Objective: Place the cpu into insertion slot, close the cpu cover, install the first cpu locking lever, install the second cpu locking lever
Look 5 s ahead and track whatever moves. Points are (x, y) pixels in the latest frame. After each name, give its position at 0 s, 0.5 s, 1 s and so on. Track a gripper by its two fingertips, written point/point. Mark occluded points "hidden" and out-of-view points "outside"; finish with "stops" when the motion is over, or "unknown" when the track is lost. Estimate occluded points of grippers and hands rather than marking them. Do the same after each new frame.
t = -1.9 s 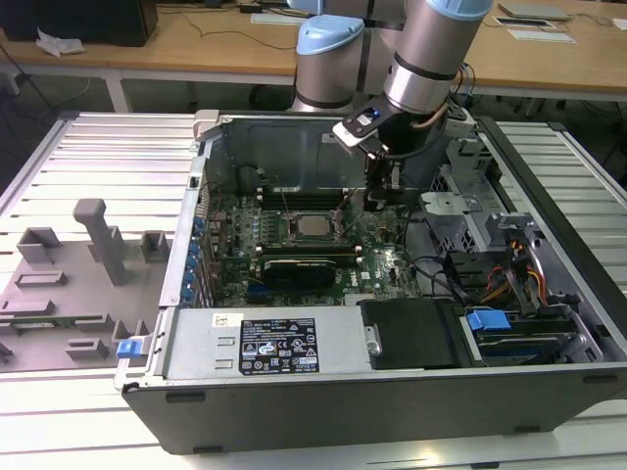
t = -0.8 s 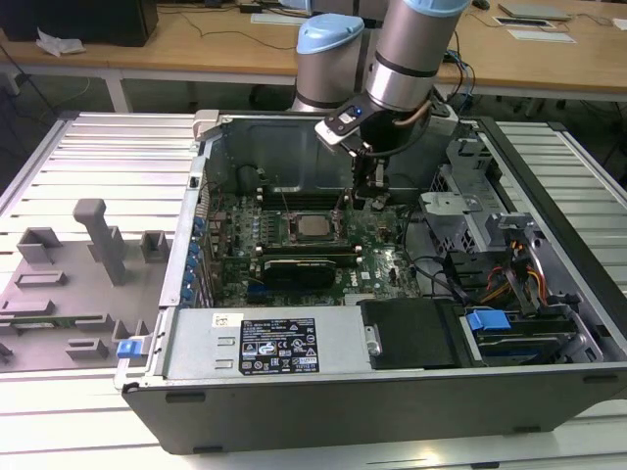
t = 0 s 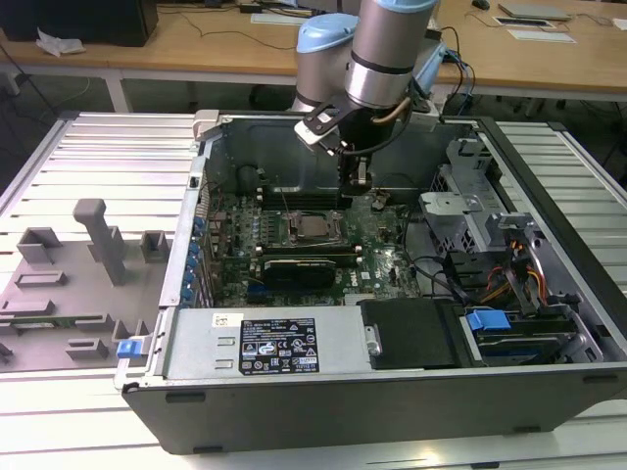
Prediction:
gripper: (342, 206)/(342, 205) (339, 206)/(339, 206) (333, 208)/(333, 208) (327, 211)/(327, 211) (319, 214)/(319, 214) stops

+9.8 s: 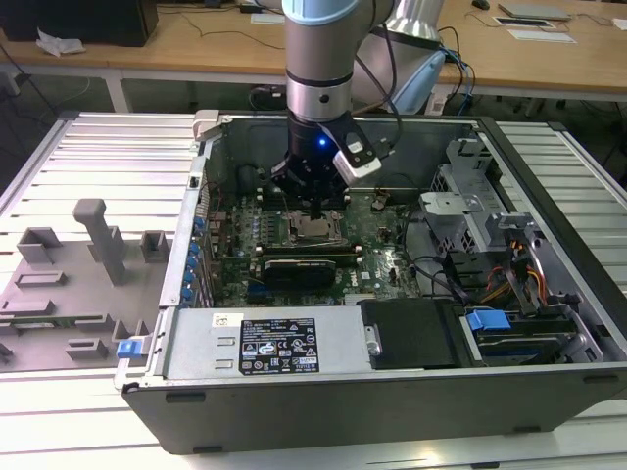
gripper: (314, 216)/(314, 216) (310, 219)/(309, 219) (304, 222)/(304, 222) (301, 225)/(301, 225) (297, 227)/(297, 227) (297, 228)/(296, 228) (297, 227)/(296, 227) (297, 225)/(296, 225) stops

